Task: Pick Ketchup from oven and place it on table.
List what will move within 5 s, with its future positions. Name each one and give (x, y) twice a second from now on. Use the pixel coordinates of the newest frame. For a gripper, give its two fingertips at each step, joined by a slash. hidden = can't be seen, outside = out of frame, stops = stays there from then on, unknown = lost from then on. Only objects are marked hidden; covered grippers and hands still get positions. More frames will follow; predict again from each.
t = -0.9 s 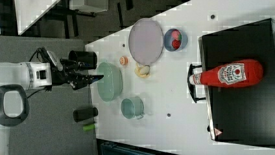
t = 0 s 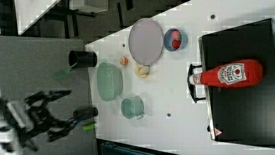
red plush ketchup bottle: (231, 74) (231, 74) (231, 73) (231, 72) (231, 70) (235, 72) (240, 74) (194, 69) (140, 65) (118, 74) (128, 81)
black robot gripper: (71, 92)/(84, 118) (135, 87)/(146, 116) (181, 80)/(189, 109) (201, 71)/(206, 97) (220, 61)/(223, 84) (228, 61)/(231, 84) (233, 62)/(236, 86) (189, 57)/(196, 81) (137, 54)/(146, 75) (115, 66)/(124, 81) (125, 76)/(133, 88)

